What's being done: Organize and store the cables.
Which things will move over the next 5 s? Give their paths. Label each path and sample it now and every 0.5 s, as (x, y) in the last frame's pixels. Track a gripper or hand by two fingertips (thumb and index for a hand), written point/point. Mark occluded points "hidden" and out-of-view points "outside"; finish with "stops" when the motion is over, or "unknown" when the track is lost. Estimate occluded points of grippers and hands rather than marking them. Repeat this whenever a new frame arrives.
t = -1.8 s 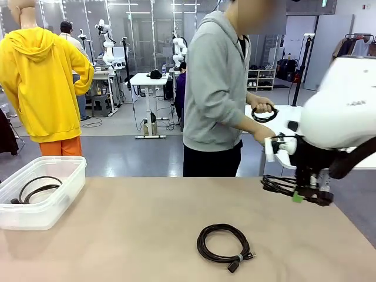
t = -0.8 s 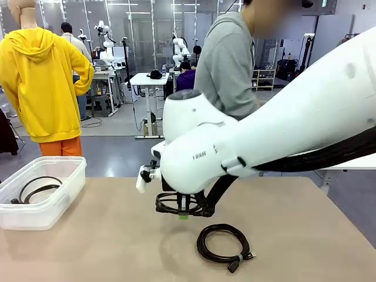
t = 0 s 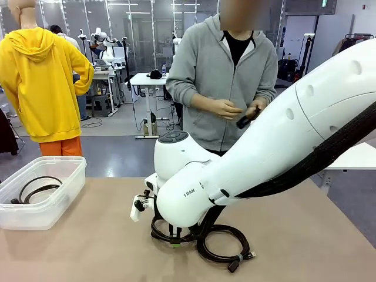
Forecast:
coiled black cable with grey strap: (248, 118) hidden hidden (208, 103) (208, 103) (210, 104) (212, 105) (213, 106) (211, 109) (211, 110) (210, 112)
hand on the left: (234, 105)/(242, 110) outside outside (203, 95)/(204, 100) (202, 92)/(203, 96) (203, 92)/(204, 95) (204, 92)/(205, 96) (205, 93)/(206, 96) (205, 95)/(206, 99) (205, 97)/(205, 101) (206, 99)/(205, 103)
hand on the right: (253, 107)/(254, 113) outside outside (213, 88)/(210, 96) (210, 91)/(209, 98) (211, 91)/(210, 98) (212, 91)/(212, 97) (213, 91)/(213, 97) (214, 94)/(213, 100) stops
robot's left gripper: outside outside outside (59, 150)/(65, 130) (115, 157)/(121, 138) (143, 192)/(145, 176) (158, 197)/(160, 181) (158, 197)/(159, 181) (177, 228)/(178, 210) (176, 245)/(176, 225) (174, 254)/(174, 234)
robot's right gripper: (177, 229)/(176, 246) (179, 219)/(175, 241) (186, 191)/(179, 211) (252, 161)/(248, 174) (322, 168)/(323, 182) (363, 175)/(372, 198) outside outside stops

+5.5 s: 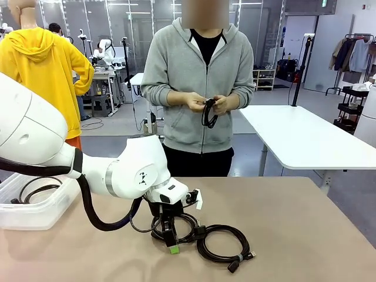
coiled black power cord: (176, 228) (176, 228) (172, 219) (167, 210) (144, 194) (108, 174) (73, 154) (53, 151) (42, 159) (42, 176) (37, 188)
coiled black cable with grey strap: (210, 113) (213, 112) (212, 111) (212, 111) (212, 109) (212, 107) (212, 105) (212, 105) (211, 105) (198, 107) (184, 111)
hand on the left: (206, 101)/(205, 106) (210, 97)/(208, 103) (210, 96)/(210, 102) (210, 95)/(212, 101) (210, 94)/(212, 100) (211, 92)/(211, 97) (211, 90)/(211, 95) (210, 90)/(210, 94) (207, 90)/(209, 93) (197, 96)/(199, 100) (182, 109)/(183, 115)
hand on the right: (214, 98)/(213, 104) (217, 98)/(216, 103) (216, 97)/(215, 102) (214, 97)/(213, 102) (213, 95)/(212, 100) (213, 92)/(212, 98) (212, 89)/(212, 95) (211, 88)/(211, 94) (210, 89)/(210, 94) (200, 93)/(200, 99) (187, 105)/(185, 113)
robot's left gripper: (176, 248)/(175, 238) (180, 243)/(179, 240) (172, 222)/(172, 218) (165, 213)/(166, 209) (164, 214)/(165, 210) (137, 182)/(138, 178) (84, 157)/(86, 153) (29, 159)/(32, 155) (32, 168)/(34, 164) (33, 186)/(36, 180) (31, 190)/(39, 177)

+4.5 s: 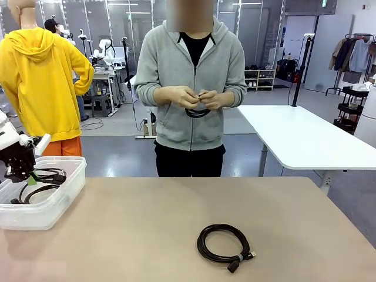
coiled black power cord: (42, 176) (37, 188) stops
coiled black cable with grey strap: (198, 107) (184, 111) (189, 131) (239, 170) (274, 206) (297, 233) stops
hand on the left: (197, 96)/(199, 100) (182, 109)/(183, 115) (185, 129)/(184, 137) (192, 162)/(190, 168) (184, 170)/(181, 175) (174, 171)/(170, 177) (169, 173)/(165, 179) (163, 175)/(160, 182) (166, 173)/(163, 180) (168, 172)/(166, 177) (163, 171)/(161, 176)
hand on the right: (200, 93)/(200, 99) (187, 105)/(185, 113) (193, 127)/(196, 133) (237, 165)/(243, 168) (258, 187)/(267, 191) (267, 197)/(276, 203) (252, 178)/(257, 184) (237, 160)/(239, 164) (237, 164)/(240, 169) (238, 169)/(242, 174) (232, 172)/(236, 177)
robot's left gripper: (33, 186)/(36, 180) (31, 190)/(39, 177) (22, 188)/(34, 171) (22, 190)/(34, 172) (22, 190)/(34, 171) (22, 190)/(34, 171) (19, 181)/(30, 163) (6, 175)/(11, 153) (9, 183)/(5, 162) stops
robot's right gripper: outside outside outside outside outside outside outside (372, 171)/outside (312, 182)/(355, 208) (272, 205)/(307, 234) (246, 213)/(269, 243)

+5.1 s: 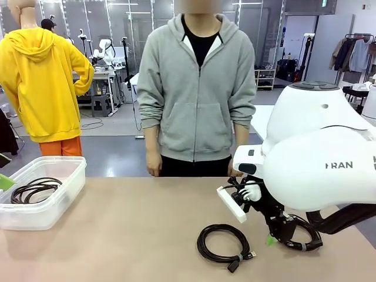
coiled black USB cable: (224, 245) (224, 245) (224, 245) (224, 245) (224, 245) (224, 245) (225, 240) (226, 234) (221, 228) (191, 216) (151, 220)
hand on the left: (160, 170)/(157, 176) (141, 172)/(138, 177) (139, 171)/(136, 177) (147, 172)/(145, 177) (152, 172)/(149, 177) (152, 172)/(149, 177) (152, 172)/(149, 177) (152, 172)/(149, 177) (152, 172)/(149, 177) (152, 172)/(149, 177) outside
hand on the right: (229, 172)/(233, 177) (202, 172)/(206, 177) (204, 172)/(207, 177) (211, 172)/(214, 177) (214, 172)/(217, 177) (214, 172)/(217, 177) (214, 172)/(217, 177) (213, 172)/(217, 177) (213, 172)/(217, 177) outside outside
robot's right gripper: (246, 213)/(269, 243) (245, 212)/(268, 242) (246, 212)/(269, 242) (240, 229)/(263, 257) (233, 245)/(254, 272) (240, 257)/(249, 268) (245, 261)/(245, 261) (243, 258)/(246, 262) (244, 232)/(247, 235) (211, 222)/(212, 226) (155, 230)/(155, 234)

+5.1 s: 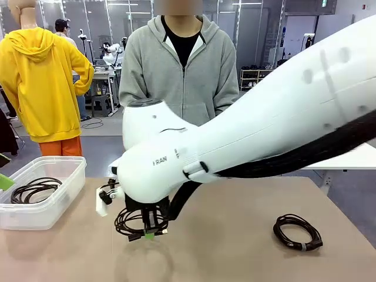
coiled black USB cable: (142, 222) (135, 232) (134, 238) (135, 243) stops
robot's left gripper: (9, 186)/(7, 164) (9, 186)/(7, 164) (9, 186)/(7, 164) (9, 186)/(7, 164) (45, 197)/(46, 173) (97, 214)/(96, 189) (127, 223)/(126, 198) (134, 230)/(133, 205) (134, 231)/(132, 206) (139, 240)/(137, 215) (142, 265)/(140, 239)
robot's right gripper: (149, 231)/(150, 235) (140, 240)/(140, 244) (139, 241)/(142, 262) (143, 229)/(145, 253) (178, 201)/(180, 226) (252, 184)/(257, 210) (313, 163)/(315, 185) (358, 158)/(359, 177) stops

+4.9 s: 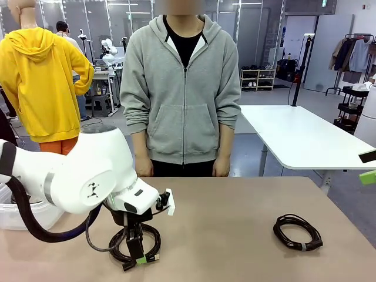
coiled black USB cable: (135, 245) (135, 245) (135, 245) (135, 244) (135, 243) (131, 228) (128, 212) (125, 201) (124, 199) (97, 184) (64, 171)
robot's left gripper: (142, 261)/(141, 235) (142, 270)/(140, 244) (144, 272)/(141, 251) (142, 268)/(140, 252) (141, 260)/(141, 256) (133, 243)/(132, 239) (124, 218)/(124, 214) (127, 218)/(127, 214) (126, 217)/(126, 213) (95, 201)/(96, 198) (39, 180)/(41, 177)

